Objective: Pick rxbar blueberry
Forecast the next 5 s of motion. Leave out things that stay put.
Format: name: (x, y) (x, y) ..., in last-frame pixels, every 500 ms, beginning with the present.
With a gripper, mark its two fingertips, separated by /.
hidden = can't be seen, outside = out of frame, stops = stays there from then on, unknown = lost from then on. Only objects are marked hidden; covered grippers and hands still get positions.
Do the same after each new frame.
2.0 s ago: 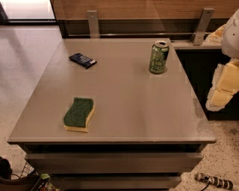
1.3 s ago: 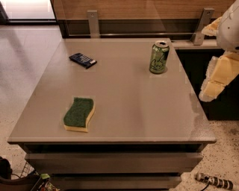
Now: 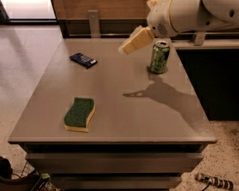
robot gripper: (121, 51)/(148, 3) (112, 48)/(142, 3) (104, 50)/(133, 10) (95, 56)/(124, 23) (83, 60)/(114, 34) (78, 63)/(109, 39) (73, 65)/(104, 44) (71, 70)/(100, 49) (70, 72)/(99, 52) (73, 67)/(95, 52) (76, 63)/(90, 54)

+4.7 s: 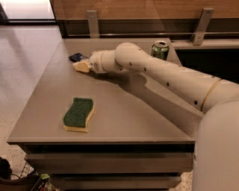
robot gripper: (74, 65)/(93, 53) (78, 62)/(89, 55) stops

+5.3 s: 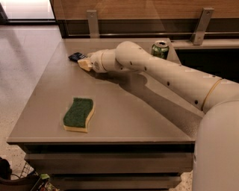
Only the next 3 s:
dark blue rxbar blueberry: (82, 60) (82, 60) (82, 60) (80, 59) (75, 56) (74, 51) (71, 43)
robot gripper: (79, 62)/(88, 56) (79, 62)/(88, 56) (79, 62)/(88, 56) (77, 61)/(86, 54) (72, 59)/(80, 51) (73, 53)/(80, 45) (71, 46)/(77, 36)

